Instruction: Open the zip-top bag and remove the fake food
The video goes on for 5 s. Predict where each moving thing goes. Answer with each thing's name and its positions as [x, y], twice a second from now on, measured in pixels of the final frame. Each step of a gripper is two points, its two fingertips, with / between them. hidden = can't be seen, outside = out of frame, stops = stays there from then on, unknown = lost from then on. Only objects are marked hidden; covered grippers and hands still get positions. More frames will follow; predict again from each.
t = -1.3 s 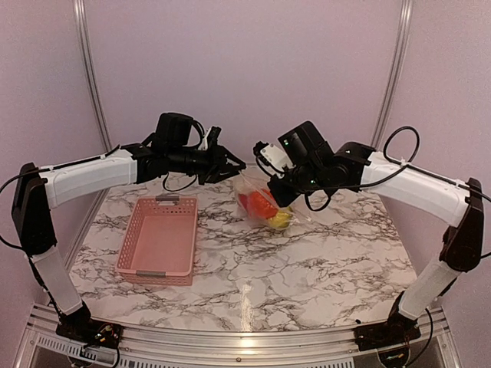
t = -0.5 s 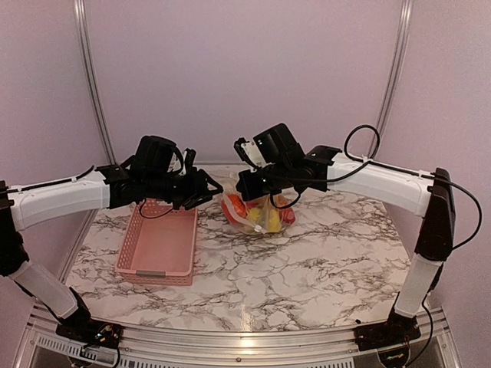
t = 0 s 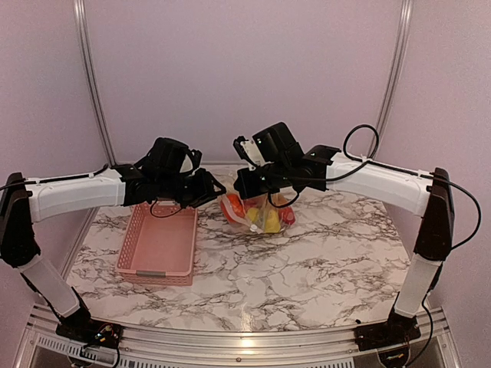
clear zip-top bag: [256, 209] [252, 210] [248, 212] [245, 213] [246, 215] [247, 216] [249, 217] [253, 221] [256, 225] [256, 229] [256, 229]
orange toy pumpkin: [233, 208] [230, 211] [226, 214] [223, 216] [223, 218] [223, 220] [224, 221] [228, 224] [231, 229] [233, 233] [233, 233]
green toy fruit: [254, 217] [250, 220] [247, 222] [244, 225] [244, 226] [243, 227] [242, 229] [244, 233] [248, 236] stops
yellow toy pepper: [269, 220] [268, 221] [266, 223] [265, 224] [265, 225] [264, 226] [264, 227] [266, 228] [271, 230] [274, 232] [275, 232]
robot's left gripper: [217, 196]/[225, 191] [214, 196]/[214, 195] [198, 205]/[199, 205] [203, 198]/[208, 197] [215, 215]/[225, 213] [209, 215]/[229, 214] [208, 217]/[229, 216] [212, 222]/[231, 222] [216, 229]/[236, 229] [218, 228]/[237, 228] [221, 227]/[236, 227]
robot's right gripper: [235, 187]/[235, 187] [238, 185]/[238, 185] [238, 184]/[238, 184] [231, 190]/[231, 190] [230, 191]/[230, 191] [233, 193]/[233, 193] [236, 192]/[236, 192] [242, 201]/[242, 201] [250, 218]/[250, 218] [251, 224]/[251, 224] [251, 227]/[251, 227]

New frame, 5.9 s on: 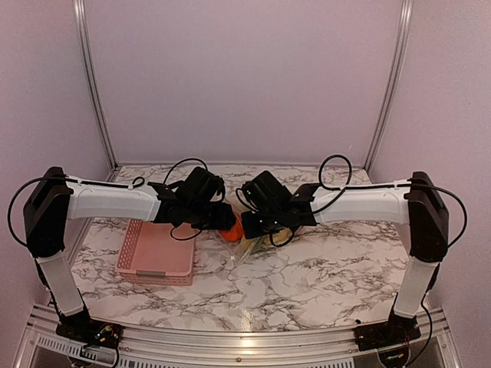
orange toy pumpkin: [231, 229] [232, 228] [234, 235] [236, 242] [236, 244] [236, 242] [236, 239] [232, 235] [217, 226] [183, 207] [168, 217]
robot's left gripper: [219, 221]/[234, 220] [221, 221]/[235, 221] [224, 227]/[238, 226] [226, 239]/[241, 239] [224, 244]/[247, 246] [224, 246]/[245, 249] [224, 235]/[243, 238] [220, 232]/[239, 235] [203, 225]/[223, 226] [166, 208]/[186, 203] [154, 220]/[174, 216]
robot's right gripper: [248, 227]/[248, 227] [248, 224]/[248, 224] [249, 224]/[249, 224] [248, 226]/[248, 226] [248, 226]/[248, 226] [249, 229]/[249, 229] [248, 229]/[248, 229] [248, 228]/[248, 228] [246, 227]/[246, 227] [239, 221]/[239, 221] [233, 219]/[233, 219]

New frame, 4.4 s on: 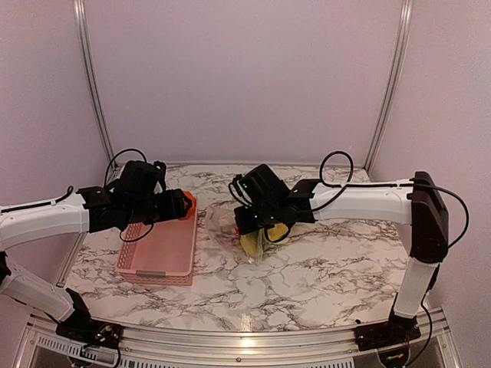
orange toy pumpkin: [184, 205] [170, 216] [163, 219] [162, 218] [161, 220] [161, 221] hidden hidden hidden hidden hidden
yellow toy pepper: [276, 230] [275, 228] [275, 228] [272, 227] [271, 227] [270, 227] [270, 228] [269, 229] [269, 230] [271, 226] [274, 220]
robot's left gripper: [170, 208]/[190, 203] [154, 220]/[174, 215] [152, 220]/[171, 215] [149, 217]/[169, 213] [145, 215]/[170, 210] [161, 199]/[180, 194] [210, 216]/[219, 212] [220, 230]/[227, 226] [225, 234]/[234, 230] [235, 237]/[246, 232] [234, 242]/[248, 237]
robot's right gripper: [239, 221]/[239, 221] [234, 220]/[234, 220] [232, 221]/[232, 221] [227, 215]/[227, 215] [226, 218]/[226, 218] [224, 218]/[224, 218] [223, 214]/[223, 214] [221, 214]/[221, 214] [230, 213]/[239, 210] [261, 236]/[268, 234] [257, 237]/[269, 234]

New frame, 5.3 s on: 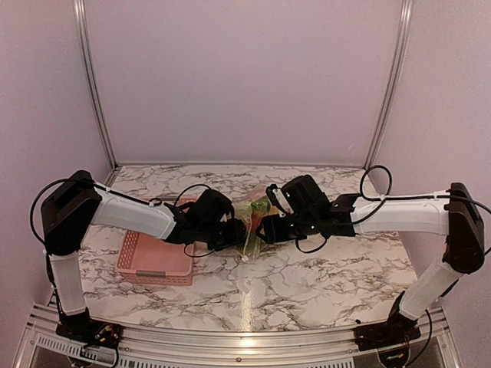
orange toy pumpkin: hidden hidden hidden hidden hidden hidden hidden [160, 221] [160, 221] [155, 221] [149, 222]
green toy fruit: [247, 244] [247, 243] [246, 242] [245, 241] [243, 240] [240, 238] [229, 229] [206, 218] [183, 221] [181, 219] [175, 218]
robot's left gripper: [235, 242]/[250, 237] [236, 243]/[252, 238] [234, 243]/[254, 238] [235, 244]/[257, 240] [234, 244]/[251, 241] [228, 240]/[246, 237] [221, 235]/[239, 231] [186, 215]/[203, 208] [173, 226]/[190, 219] [173, 221]/[190, 216] [166, 219]/[182, 213]
robot's right gripper: [257, 232]/[272, 230] [254, 239]/[267, 237] [263, 240]/[263, 240] [262, 243]/[262, 243] [263, 242]/[263, 242] [264, 242]/[264, 242] stops

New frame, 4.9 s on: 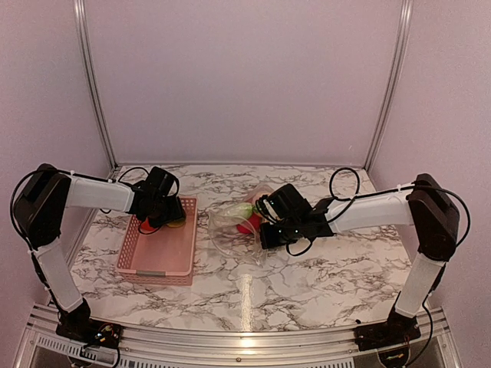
clear zip-top bag: [246, 225] [246, 225] [246, 225] [245, 225] [247, 227] [252, 229] [255, 223] [256, 221] [258, 221] [261, 223] [265, 225]
white toy radish with green leaves: [239, 212] [239, 212] [239, 212] [239, 212] [238, 213] [238, 214] [235, 216] [234, 222] hidden hidden hidden
pink-red toy peach: [262, 202] [262, 202] [262, 202] [262, 202] hidden hidden [295, 215] [295, 216] [295, 216] [294, 216] hidden
robot's left gripper: [166, 219]/[182, 213] [164, 218]/[185, 210] [160, 207]/[184, 198] [177, 205]/[196, 199] [198, 225]/[210, 220] [213, 234]/[221, 230] [226, 234]/[233, 231] [225, 216]/[239, 208] [227, 216]/[245, 209] [229, 229]/[252, 222] [236, 237]/[258, 234]
robot's right gripper: [262, 238]/[262, 238] [261, 239]/[263, 238] [259, 240]/[264, 239] [258, 236]/[266, 234] [244, 227]/[259, 222] [237, 233]/[249, 227] [237, 214]/[237, 214] [238, 212]/[238, 212] [242, 205]/[242, 205] [248, 212]/[248, 212] [255, 215]/[255, 215]

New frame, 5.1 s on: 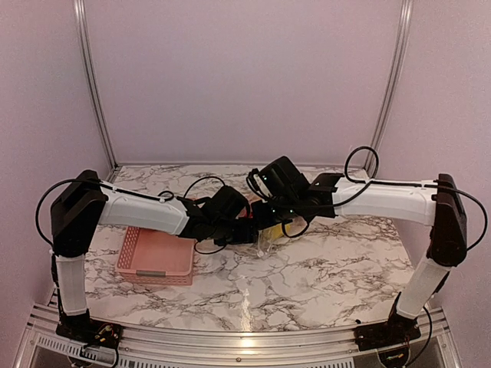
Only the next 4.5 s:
white toy radish with green leaves: hidden hidden hidden [245, 222] [237, 223] [224, 223] [211, 223] [175, 215] [178, 232] [185, 235]
red toy apple: [250, 215] hidden hidden hidden hidden hidden [247, 235] stops
yellow-orange toy fruit with leaf: hidden [256, 207] [255, 209] [254, 211] [251, 214] [248, 216] [244, 219] stops
robot's left gripper: [237, 237]/[258, 235] [239, 241]/[258, 241] [242, 238]/[256, 238] [243, 240]/[257, 238] [231, 245]/[245, 244] [217, 250]/[231, 249] [193, 250]/[208, 249] [164, 237]/[178, 234] [167, 251]/[181, 249] [169, 251]/[189, 249]

